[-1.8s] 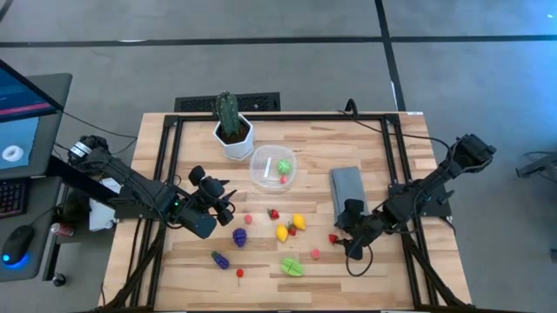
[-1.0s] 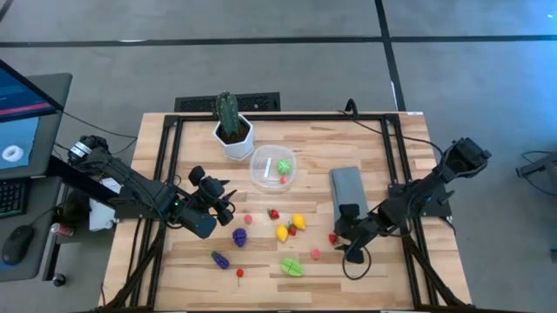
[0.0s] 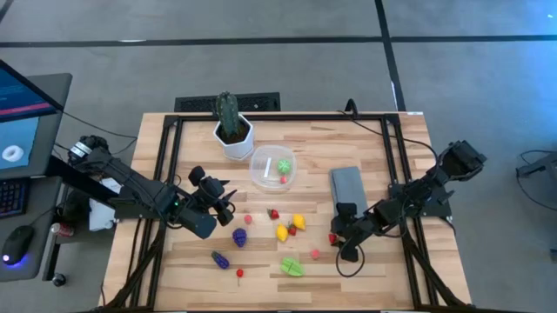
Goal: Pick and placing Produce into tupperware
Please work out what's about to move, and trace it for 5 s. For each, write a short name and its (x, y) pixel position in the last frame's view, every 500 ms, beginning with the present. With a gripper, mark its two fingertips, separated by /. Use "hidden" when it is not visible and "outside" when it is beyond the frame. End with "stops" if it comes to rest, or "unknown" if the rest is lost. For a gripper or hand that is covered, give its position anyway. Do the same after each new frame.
red toy strawberry: (333, 238) (333, 237) (333, 237) (332, 237) (332, 237) (329, 234) (321, 210) (314, 185) (310, 170) (300, 161) (282, 159)
robot's right gripper: (332, 245)/(331, 231) (332, 244)/(332, 232) (331, 243)/(331, 232) (331, 243)/(331, 233) (329, 242)/(329, 233) (326, 240)/(327, 231) (318, 220)/(319, 211) (309, 190)/(311, 181) (307, 175)/(309, 166) (294, 167)/(296, 158) (274, 162)/(277, 154)

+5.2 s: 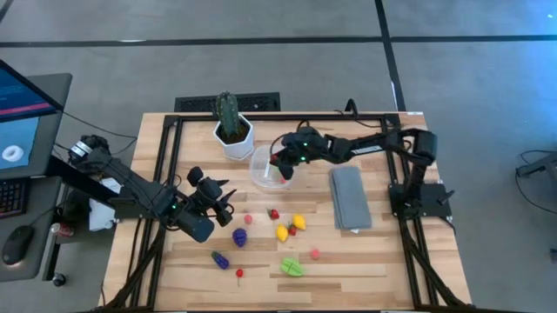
robot's left gripper: (230, 181)/(235, 189) (229, 181)/(235, 189) (229, 181)/(235, 189) (229, 181)/(235, 189) (229, 182)/(235, 190) (234, 208)/(237, 217) (229, 233)/(229, 242) (224, 247)/(222, 257) (221, 256)/(217, 266) (223, 255)/(219, 265) (225, 256)/(222, 265)
robot's right gripper: (270, 163)/(273, 156) (266, 163)/(270, 157) (268, 166)/(272, 158) (274, 169)/(275, 157) (289, 180)/(289, 167) (303, 199)/(304, 186) (325, 196)/(328, 183) (334, 199)/(338, 186) stops

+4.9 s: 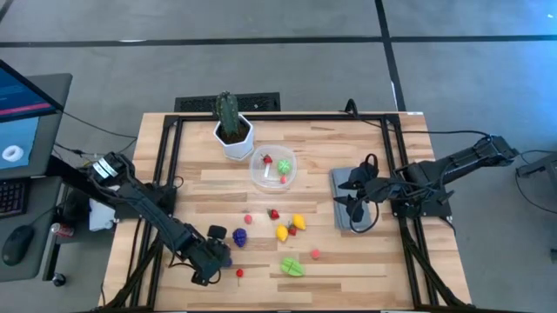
purple toy eggplant: (223, 260) (226, 259) (230, 259) (233, 260) (238, 263) (249, 255) (262, 224) (274, 193) (278, 165) (270, 166) (267, 166)
robot's left gripper: (224, 256)/(221, 265) (227, 254)/(225, 263) (232, 256)/(231, 262) (233, 257)/(232, 264) (239, 259)/(238, 267) (250, 249)/(249, 257) (262, 226)/(261, 233) (273, 189)/(274, 195) (276, 161)/(279, 168) (269, 161)/(271, 167) (263, 165)/(265, 171)
robot's right gripper: (334, 199)/(339, 187) (334, 197)/(339, 185) (334, 198)/(339, 185) (334, 198)/(339, 185) (334, 198)/(339, 185) (334, 199)/(339, 186) (337, 207)/(340, 193) (339, 211)/(341, 197) (338, 208)/(341, 193) stops

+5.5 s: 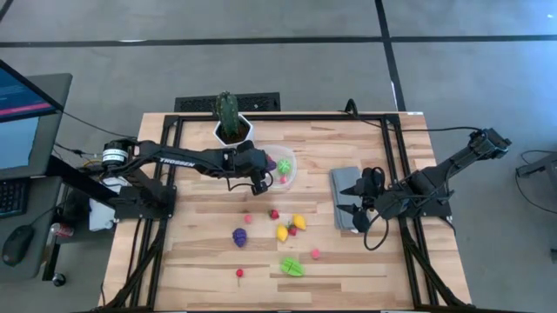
purple toy eggplant: (267, 166) (267, 166) (267, 168) (266, 169) (266, 174) (265, 179) stops
robot's left gripper: (266, 164)/(268, 170) (265, 163)/(268, 170) (266, 164)/(268, 171) (265, 164)/(268, 171) (265, 163)/(268, 173) (265, 169)/(268, 180) (254, 186)/(255, 198) (244, 197)/(244, 209) (248, 208)/(247, 219) (250, 210)/(249, 222) (249, 213)/(249, 225)

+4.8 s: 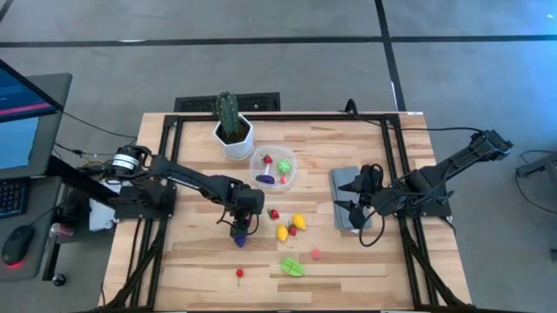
robot's left gripper: (249, 214)/(248, 225) (250, 212)/(249, 223) (250, 214)/(249, 221) (250, 215)/(249, 220) (253, 214)/(253, 219) (270, 202)/(270, 207) (275, 185)/(275, 190) (273, 168)/(274, 173) (271, 163)/(272, 167) (273, 165)/(275, 169) (275, 166)/(277, 170)

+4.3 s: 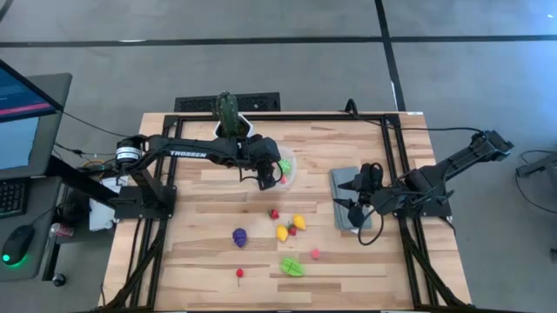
robot's left gripper: (272, 162)/(273, 166) (275, 166)/(277, 171) (275, 165)/(276, 170) (274, 162)/(277, 171) (279, 175)/(280, 185) (265, 184)/(265, 195) (254, 197)/(253, 209) (234, 188)/(237, 200) (222, 188)/(226, 200) (216, 189)/(221, 201) (214, 188)/(219, 200)
robot's right gripper: (334, 200)/(339, 186) (334, 200)/(339, 186) (334, 200)/(339, 186) (334, 200)/(339, 186) (337, 217)/(339, 202) (334, 237)/(334, 221) (327, 253)/(327, 238) (319, 262)/(319, 247) (316, 263)/(317, 248) (314, 260)/(315, 244) (313, 264)/(312, 248)

